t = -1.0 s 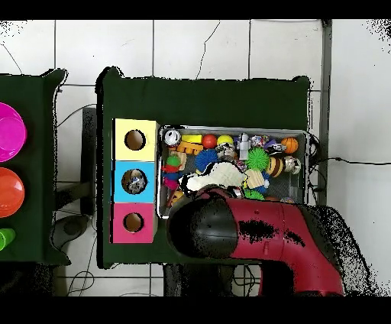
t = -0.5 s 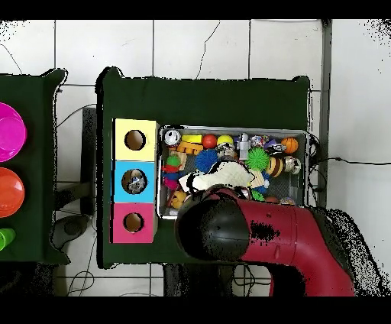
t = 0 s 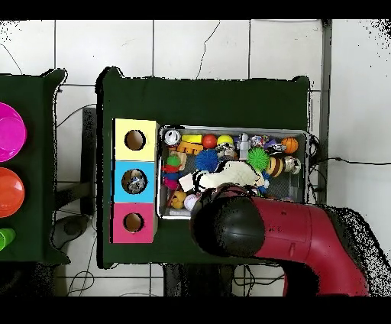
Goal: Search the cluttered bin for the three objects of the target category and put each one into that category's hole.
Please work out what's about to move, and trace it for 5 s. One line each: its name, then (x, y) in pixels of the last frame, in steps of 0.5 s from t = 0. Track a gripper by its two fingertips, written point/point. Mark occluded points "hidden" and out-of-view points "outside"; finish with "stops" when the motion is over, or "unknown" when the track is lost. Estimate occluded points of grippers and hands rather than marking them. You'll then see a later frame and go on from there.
cream and light blue cloth: (228, 181) (234, 181) (238, 180) (246, 179) (258, 174) (271, 169) (285, 164) (291, 159) (277, 154) (273, 153) (273, 153)
gripper: (234, 189)/(234, 189) (244, 189)/(244, 189) (246, 188)/(246, 188) (257, 186)/(257, 186) (271, 179)/(271, 179) (286, 172)/(286, 172) (302, 167)/(302, 167) (309, 161)/(309, 161) (302, 157)/(318, 153) (299, 154)/(315, 150) (294, 152)/(310, 148)

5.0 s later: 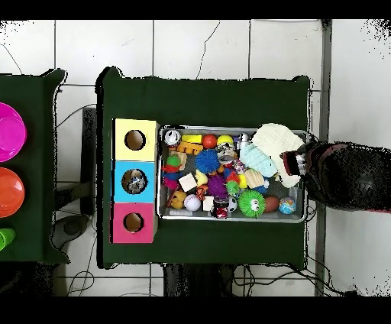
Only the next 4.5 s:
gripper: (294, 152)/(310, 148) (250, 148)/(265, 142) (231, 155)/(245, 148) (236, 161)/(249, 155) (234, 168)/(246, 162) (224, 172)/(235, 166) (220, 173)/(231, 167) (226, 173)/(237, 167) (226, 179)/(237, 173) (214, 181)/(224, 175)

